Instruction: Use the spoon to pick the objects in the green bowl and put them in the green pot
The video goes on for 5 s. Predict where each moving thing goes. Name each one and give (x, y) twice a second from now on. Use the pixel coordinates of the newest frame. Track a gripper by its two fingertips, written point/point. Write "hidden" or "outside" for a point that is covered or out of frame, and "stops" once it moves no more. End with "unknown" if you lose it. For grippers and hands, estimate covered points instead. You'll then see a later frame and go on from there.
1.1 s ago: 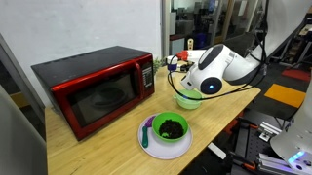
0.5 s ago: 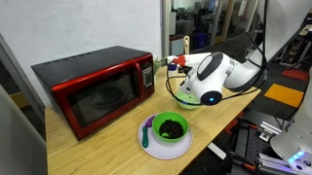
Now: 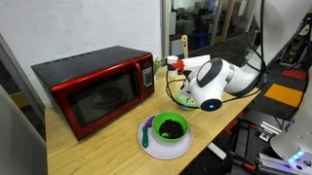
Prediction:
wooden spoon: (188, 66) (187, 66) (187, 66) (186, 66) (186, 66) (186, 66) (186, 66) (187, 66) (188, 62) (194, 57) (202, 59)
gripper: (184, 64)/(188, 64) (183, 64)/(187, 63) (183, 62)/(187, 61) (183, 61)/(186, 60) (180, 63)/(184, 61) (179, 62)/(183, 60) (180, 61)/(184, 58) (183, 64)/(187, 63) (185, 62)/(189, 61) (190, 56)/(194, 56) (202, 56)/(205, 57)

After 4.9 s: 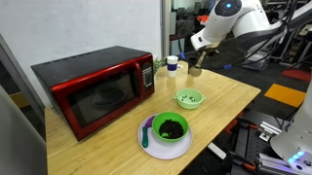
wooden spoon: (201, 58) (208, 64) (206, 67) (204, 71) (201, 74) (197, 76) (196, 81) (196, 85) (196, 88) stops
gripper: (200, 55)/(204, 57) (209, 62)/(212, 64) (213, 69)/(215, 70) (208, 73)/(209, 75) (201, 74)/(201, 75) (200, 78)/(198, 79) (198, 81)/(197, 82) (196, 84)/(195, 86) (197, 87)/(195, 88) (197, 86)/(195, 89) (195, 77)/(193, 84)

